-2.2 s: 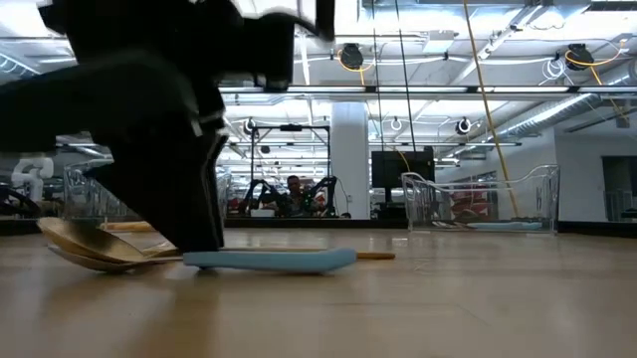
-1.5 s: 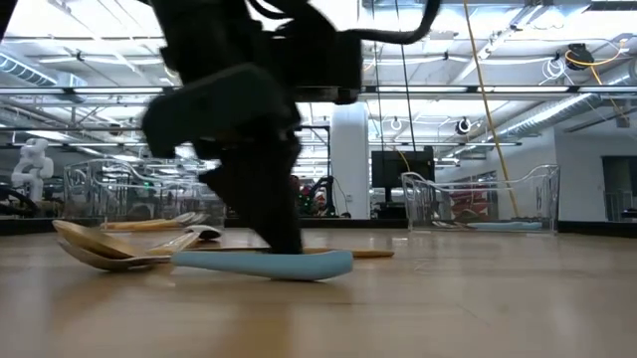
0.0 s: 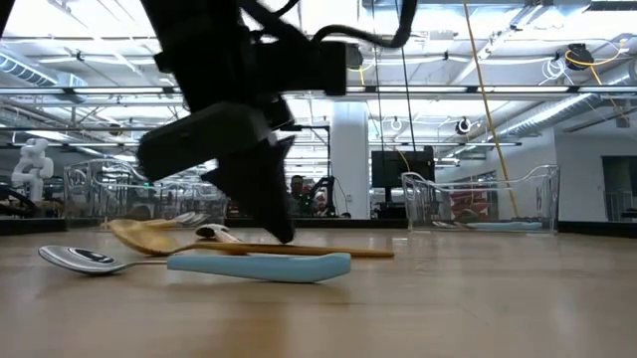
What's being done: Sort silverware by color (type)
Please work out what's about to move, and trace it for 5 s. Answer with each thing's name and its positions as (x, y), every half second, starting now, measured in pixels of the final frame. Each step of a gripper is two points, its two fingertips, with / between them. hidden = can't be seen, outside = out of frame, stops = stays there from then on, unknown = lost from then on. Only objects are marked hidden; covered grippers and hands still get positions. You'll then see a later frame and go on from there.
gold spoon: (239, 247) (209, 249) (209, 249) (209, 249) (214, 249) (211, 249) (287, 171) (349, 108) (350, 107) (352, 105) (422, 127)
robot's left gripper: (292, 237)/(292, 237) (238, 207)/(237, 209) (230, 179)/(221, 187) (201, 217)/(187, 227) (192, 241)/(179, 254) (191, 263)/(190, 264) (274, 162)/(274, 162) (314, 130)/(314, 131) (321, 123)/(321, 123) (319, 125)/(319, 125) (321, 119)/(323, 119)
robot's right gripper: (522, 19)/(509, 22) (568, 24)/(542, 29) outside outside outside outside (635, 5)/(593, 17) (483, 61)/(466, 63) (404, 121)/(395, 110) (397, 141)/(392, 137) (430, 150)/(429, 149)

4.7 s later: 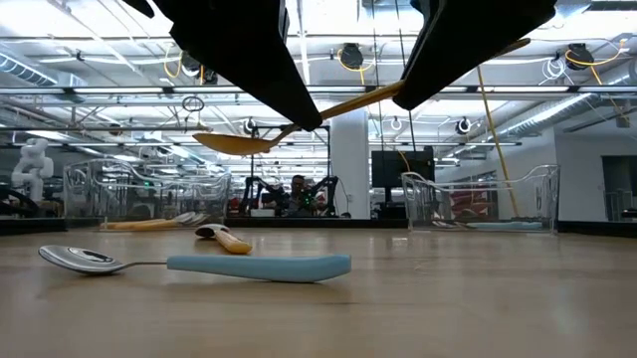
gold spoon: (352, 104) (469, 142) hidden hidden hidden hidden hidden hidden hidden hidden hidden
robot's left gripper: (319, 125)/(319, 125) (318, 88)/(327, 88) (312, 80)/(326, 77) (311, 91)/(325, 83) (311, 90)/(326, 82) (311, 90)/(327, 81) (311, 90)/(327, 81) (310, 90)/(326, 81) (310, 90)/(326, 80) (295, 102)/(303, 102) (248, 101)/(244, 99)
robot's right gripper: (395, 140)/(394, 139) (520, 162)/(517, 161) outside outside outside outside outside outside outside outside outside

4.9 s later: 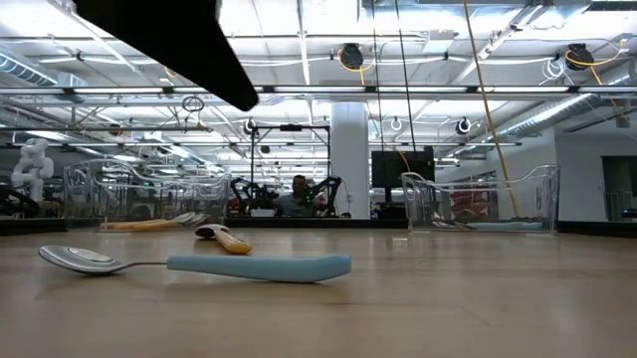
blue-handled spoon: (199, 265) (199, 263) (200, 262) (199, 262) (217, 257) (331, 207) (417, 100) (467, 63) (485, 68) (483, 92) (479, 118)
robot's left gripper: (260, 107)/(259, 108) (183, 70)/(154, 58) (185, 64)/(161, 50) (188, 68)/(171, 60) (209, 87)/(203, 86) (210, 87)/(207, 84) (216, 79)/(216, 75) (218, 77)/(219, 72) (231, 82)/(235, 79) (306, 79)/(321, 77) (314, 91)/(329, 90)
robot's right gripper: outside (440, 26)/(430, 51) (257, 222)/(264, 220) (233, 323)/(242, 308) (269, 339)/(271, 334) (355, 245)/(352, 242) (412, 116)/(410, 114) (467, 73)/(466, 72) (493, 83)/(492, 82) (481, 98)/(482, 97) (477, 121)/(478, 120)

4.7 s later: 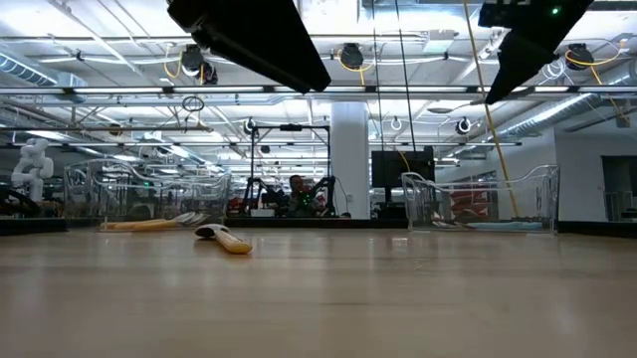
blue-handled spoon: (482, 101) (481, 130) (484, 168) (489, 202) (495, 225) stops
yellow-handled spoon: (223, 239) (223, 239) (223, 239) (223, 239) (223, 239) (223, 239) (223, 239) (223, 239) (225, 235) (228, 228) (232, 221)
robot's left gripper: (312, 88)/(327, 87) (313, 93)/(327, 92) (313, 93)/(327, 93) (312, 94)/(326, 93) (311, 93)/(324, 93) (300, 83)/(310, 81) (182, 99)/(168, 102) (165, 96)/(148, 96) (158, 92)/(141, 91) (155, 86)/(138, 85) (164, 78)/(151, 79)
robot's right gripper: (481, 109)/(482, 108) (476, 133)/(476, 132) (477, 172)/(477, 171) (480, 197)/(481, 195) (455, 179)/(460, 176) (407, 114)/(411, 119) (333, 120)/(342, 128) (244, 203)/(263, 204) (225, 277)/(246, 270) (265, 287)/(269, 283) (275, 244)/(277, 243)

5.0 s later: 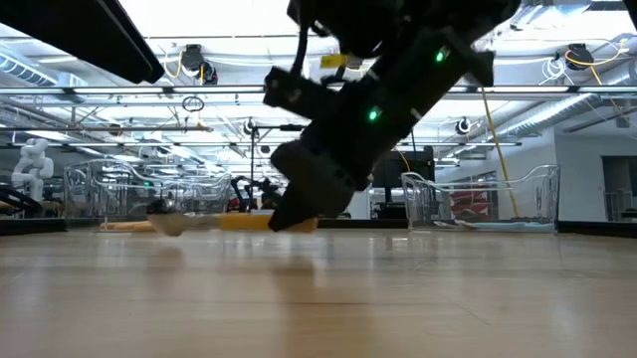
yellow-handled spoon: (232, 221) (264, 171) (292, 114) (315, 48) (326, 23) (304, 43) (282, 63) (255, 59) (220, 76) (182, 118) (162, 159)
robot's left gripper: (164, 78)/(151, 79) (178, 73)/(173, 75) (259, 99)/(266, 94) (317, 104)/(327, 88) (352, 81)/(361, 61) (349, 64)/(357, 47) (324, 80)/(325, 76) (256, 90)/(255, 90) (241, 63)/(242, 64) (186, 126)/(188, 128) (154, 170)/(157, 172)
robot's right gripper: (275, 244)/(277, 243) (321, 205)/(322, 202) (371, 157)/(370, 153) (400, 93)/(399, 88) (409, 72)/(409, 66) (409, 75)/(408, 69) (409, 90)/(406, 63) (428, 90)/(424, 55) (479, 36)/(474, 8) outside outside

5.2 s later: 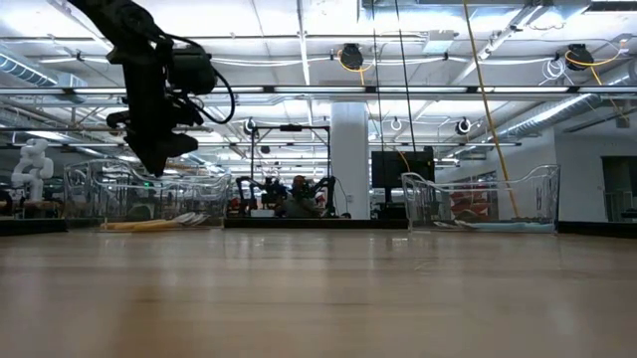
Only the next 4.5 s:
yellow-handled spoon: (159, 167) (129, 221) stops
robot's left gripper: (153, 171)/(158, 174) (169, 156)/(181, 162) (221, 124)/(232, 125) (266, 65)/(270, 61) (281, 73)/(281, 71) (254, 110)/(254, 110) (207, 120)/(207, 120) (195, 126)/(195, 126) (191, 116)/(191, 116) (169, 105)/(169, 105)
robot's right gripper: outside outside outside (539, 24)/(539, 24) (553, 49)/(553, 49) (558, 83)/(558, 83) (559, 90)/(559, 90) (551, 91)/(551, 91) (536, 91)/(536, 91) (512, 100)/(512, 100)

